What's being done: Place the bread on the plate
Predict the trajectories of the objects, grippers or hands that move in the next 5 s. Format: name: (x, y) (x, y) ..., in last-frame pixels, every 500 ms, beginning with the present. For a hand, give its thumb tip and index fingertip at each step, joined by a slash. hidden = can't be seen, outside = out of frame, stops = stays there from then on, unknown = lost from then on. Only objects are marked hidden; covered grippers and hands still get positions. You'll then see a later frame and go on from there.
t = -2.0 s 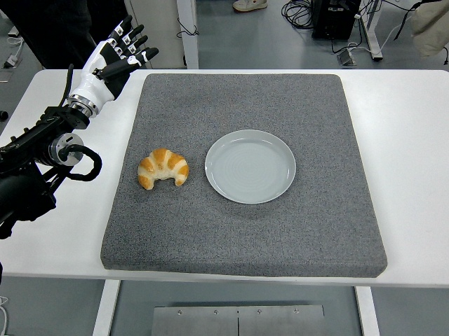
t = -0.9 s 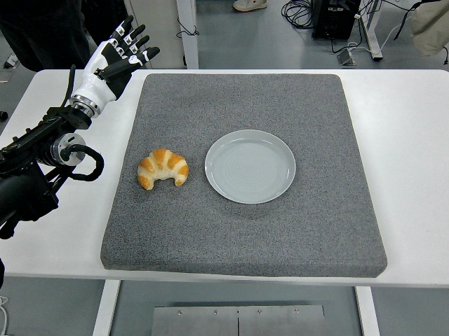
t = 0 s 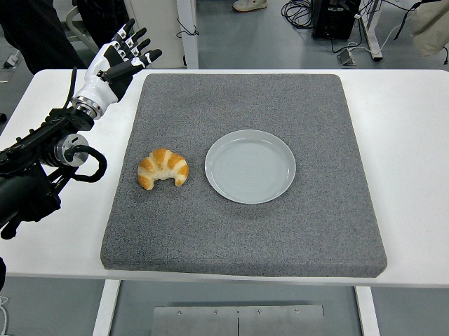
golden croissant: (163, 167) (163, 167) (163, 167) (163, 167) (163, 167) (163, 167) (163, 167) (164, 166) (162, 157) (151, 107) (149, 57)
black and white robot hand: (161, 52)/(149, 41) (172, 57)/(163, 41) (186, 99)/(182, 67) (158, 157)/(179, 91) (154, 178)/(175, 116) (166, 188)/(185, 128) (172, 187)/(188, 128) (175, 179)/(191, 146) (174, 166)/(187, 146) (163, 117)/(176, 98) (163, 69)/(177, 48)

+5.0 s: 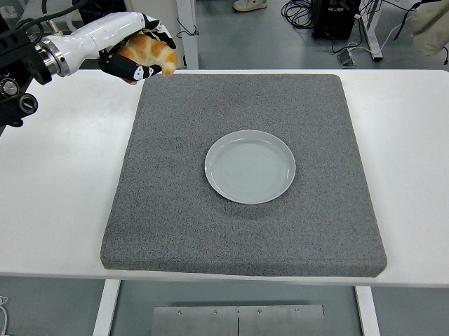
golden croissant: (147, 57) (196, 53) (259, 95) (252, 135) (250, 156) stops
black and white robot hand: (161, 69)/(175, 48) (208, 67)/(225, 47) (268, 107)/(287, 91) (261, 146)/(278, 131) (260, 166)/(275, 152) (260, 169)/(275, 153) (257, 173)/(277, 142) (254, 178)/(279, 125) (262, 148)/(277, 81) (260, 58)/(251, 7) (215, 9)/(202, 0)

